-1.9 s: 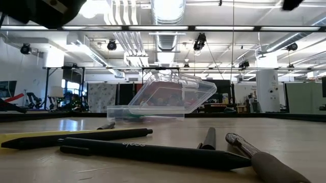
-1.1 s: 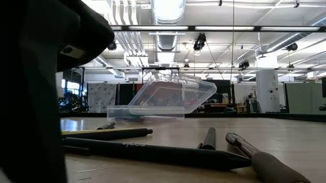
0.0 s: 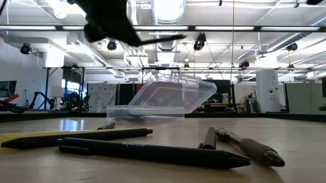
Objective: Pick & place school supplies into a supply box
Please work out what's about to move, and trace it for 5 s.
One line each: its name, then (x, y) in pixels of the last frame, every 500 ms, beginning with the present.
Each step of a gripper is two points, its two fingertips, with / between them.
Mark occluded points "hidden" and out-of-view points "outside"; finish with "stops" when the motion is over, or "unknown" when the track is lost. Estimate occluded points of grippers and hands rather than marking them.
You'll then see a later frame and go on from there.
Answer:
slim black pen: (153, 41) (128, 87) (133, 101) (138, 114) (140, 119) stops
pen with brown grip: (250, 147) (250, 147) (250, 147) (250, 147) (250, 147) (244, 146) (260, 144) (233, 112) (194, 72) (161, 45) (158, 71)
dark gray capped pen: (209, 139) (209, 139) (209, 139) (209, 139) (209, 139) (196, 139) (180, 138) (177, 138) stops
robot's left gripper: (138, 44)/(138, 44) (124, 88)/(126, 87) (130, 78)/(132, 76) (121, 30)/(121, 26) (116, 31)/(117, 27) (115, 37)/(115, 34) (113, 43)/(113, 39) (111, 40)/(111, 37) (107, 39)/(107, 35) (100, 39)/(100, 36) (94, 38)/(94, 34)
robot's right gripper: outside/(318, 3) (269, 12)/(288, 26) (259, 21)/(284, 38) (246, 73)/(275, 86) (231, 121)/(266, 130) (231, 150)/(257, 153) (239, 170)/(259, 169) (245, 134)/(246, 134) (194, 23)/(194, 23) (152, 66)/(154, 67) (139, 86)/(145, 90)

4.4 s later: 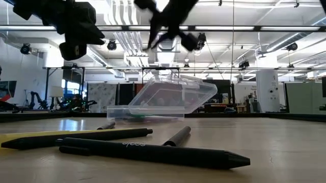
pen with brown grip: (162, 40) (159, 66) (155, 92) (152, 118) stops
gray pen: (106, 127) (106, 127) (106, 127) (106, 127) (106, 127) (106, 127) (108, 127) (95, 127) (119, 92) (139, 101) (145, 117)
robot's left gripper: (103, 41)/(104, 37) (95, 38)/(95, 34) (84, 59)/(84, 56) (68, 77)/(61, 75) (117, 84)/(107, 87) (112, 103)/(95, 108) (116, 125)/(99, 130) (87, 141)/(85, 141) (120, 58)/(120, 58) (148, 93)/(149, 92) (141, 80)/(143, 77)
robot's right gripper: (150, 49)/(151, 49) (141, 99)/(147, 103) (131, 14)/(136, 19) (175, 16)/(176, 19) (200, 12)/(201, 15) (204, 11)/(205, 13) (202, 11)/(204, 13) (203, 12)/(204, 14) (200, 12)/(202, 14) (199, 11)/(201, 12) outside

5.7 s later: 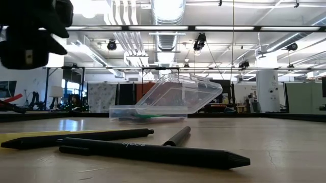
dark gray capped pen: (177, 138) (177, 138) (177, 138) (177, 129) (176, 83) (175, 37) (168, 45) (157, 90) (150, 116) stops
robot's left gripper: (64, 50)/(66, 37) (63, 38)/(64, 24) (59, 49)/(60, 36) (61, 51)/(62, 39) (61, 52)/(62, 39) (62, 52)/(62, 39) (62, 50)/(63, 38) (64, 49)/(66, 37) (64, 69)/(66, 58) (62, 111)/(65, 106) (73, 127)/(78, 125)
robot's right gripper: outside (170, 17)/(169, 24) (205, 83)/(183, 81) (206, 133)/(171, 124) (207, 171)/(195, 167) (215, 109)/(215, 109) (149, 40)/(149, 40) (150, 86)/(149, 83) (162, 48)/(163, 43) (165, 7)/(170, 6) (165, 4)/(169, 4)

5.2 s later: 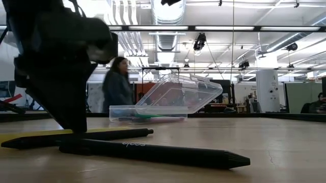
yellow pen: (60, 135) (59, 134) (94, 62) (131, 69) (149, 100) (160, 115) (160, 115) (160, 115) hidden hidden (160, 115)
black pen with white logo: (154, 153) (154, 153) (154, 153) (154, 153) (154, 153) (154, 153) (154, 153) (154, 153) (154, 153) (138, 152) (151, 76)
robot's left gripper: (76, 131)/(81, 130) (61, 154)/(61, 155) (100, 56)/(101, 55) (136, 70)/(137, 69) (143, 87)/(145, 85) (142, 70)/(146, 65) (105, 43)/(105, 31) (59, 74)/(59, 61) (55, 74)/(54, 62) (54, 77)/(54, 64) (55, 77)/(55, 64)
robot's right gripper: (163, 5)/(168, 5) (160, 6)/(164, 7) (158, 4)/(162, 6) (158, 4)/(162, 5) (155, 1)/(159, 2) outside outside (132, 1)/(137, 19) (145, 95)/(151, 102) outside/(145, 180) (192, 117)/(192, 117)

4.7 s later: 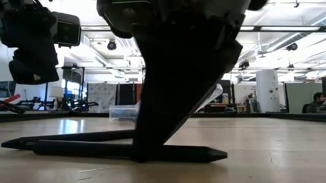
black pen with white logo: (127, 151) (167, 26) (159, 64) (152, 101) (149, 116) stops
black click pen: (77, 138) (77, 138) (77, 138) (77, 138) (77, 138) (77, 138) (77, 138) (88, 107) (110, 32) (134, 88) (141, 112)
robot's left gripper: (54, 77)/(54, 64) (63, 76)/(63, 64) (75, 69)/(76, 57) (83, 67)/(85, 55) (87, 61)/(89, 48) (92, 94)/(96, 89) (96, 134)/(101, 135) (71, 166)/(71, 166) (114, 20)/(114, 19) (142, 80)/(142, 80) (145, 102)/(149, 100)
robot's right gripper: outside (178, 35)/(178, 35) (164, 59)/(163, 59) (162, 89)/(161, 88) (164, 64)/(162, 59) (193, 31)/(193, 31) (223, 13)/(220, 16) (228, 3)/(227, 7) (210, 1)/(215, 4) (217, 6)/(224, 11) (242, 37)/(250, 40)

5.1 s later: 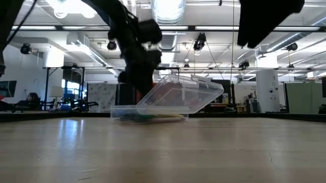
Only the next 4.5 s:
clear plastic supply box: (167, 99) (166, 99) (161, 95) (162, 96) (165, 99) (161, 97) (150, 91) (143, 92) (140, 93) (138, 96)
slim black pen: (144, 119) (144, 119) (144, 119) (144, 119) (143, 119) (141, 119) (138, 119) (133, 119) stops
pen with brown grip: (153, 118) (153, 118) (153, 118) (153, 118) (152, 118) (151, 118) (147, 118) (142, 118) stops
gray pen: (146, 117) (146, 117) (146, 117) (146, 117) (146, 117) (144, 117) (140, 117) (135, 117) stops
dark gray capped pen: (151, 116) (151, 116) (151, 116) (151, 116) (151, 116) (149, 116) (145, 116) (140, 116) stops
yellow pen: (161, 115) (161, 115) (161, 114) (161, 115) (161, 115) (161, 115) (158, 113) (153, 113) stops
black pen with white logo: (150, 116) (150, 116) (149, 116) (149, 116) (149, 116) (147, 116) (143, 114) (139, 114) stops
black click pen: (142, 116) (142, 116) (142, 116) (142, 116) (141, 116) (139, 116) (135, 115) (132, 115) stops
robot's left gripper: (146, 97)/(149, 94) (143, 100)/(146, 98) (138, 109)/(141, 107) (139, 110)/(142, 109) (135, 113)/(138, 112) (132, 115)/(135, 113) (130, 116)/(133, 115) (132, 98)/(135, 96) (109, 99)/(112, 99) (107, 113)/(111, 109)
robot's right gripper: (242, 47)/(250, 49) (209, 94)/(221, 95) (183, 92)/(193, 94) (163, 65)/(172, 67) (199, 57)/(206, 63) (188, 100)/(197, 99) (170, 69)/(178, 70) (170, 75)/(177, 76) (163, 72)/(170, 73) (148, 86)/(156, 88)

